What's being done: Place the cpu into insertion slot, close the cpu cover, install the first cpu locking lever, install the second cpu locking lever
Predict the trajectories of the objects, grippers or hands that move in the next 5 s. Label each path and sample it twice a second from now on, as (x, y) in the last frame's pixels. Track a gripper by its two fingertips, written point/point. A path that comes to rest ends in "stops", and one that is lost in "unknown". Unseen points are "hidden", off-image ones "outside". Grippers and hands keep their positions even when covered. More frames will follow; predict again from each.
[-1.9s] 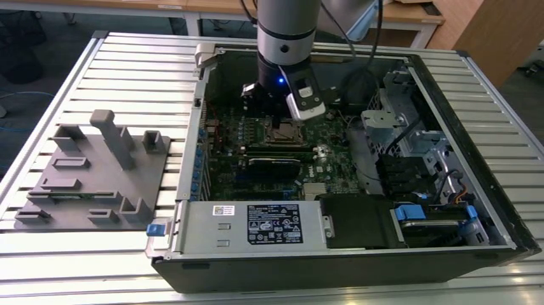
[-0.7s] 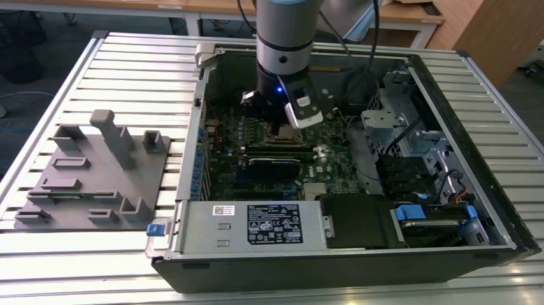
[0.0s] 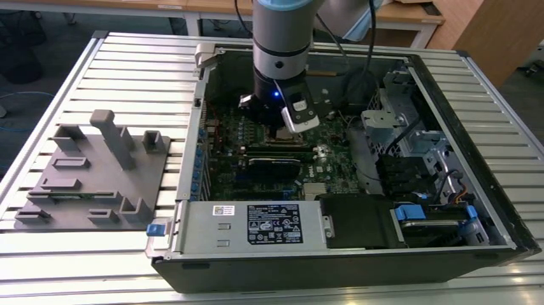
gripper: (275, 139)/(275, 139) (274, 142)/(273, 142) (271, 144)/(271, 144) (270, 145)/(270, 145) (269, 146)/(269, 146) (268, 147)/(268, 147) stops

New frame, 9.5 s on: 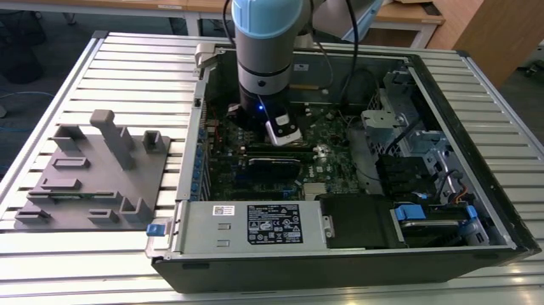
gripper: (264, 143)/(264, 143) (264, 141)/(264, 141) (264, 141)/(264, 141) (264, 141)/(264, 141) (264, 141)/(264, 141) (267, 141)/(267, 141) (273, 141)/(273, 141) (275, 139)/(275, 139) (276, 137)/(276, 137) (278, 135)/(278, 135) (284, 134)/(284, 134)

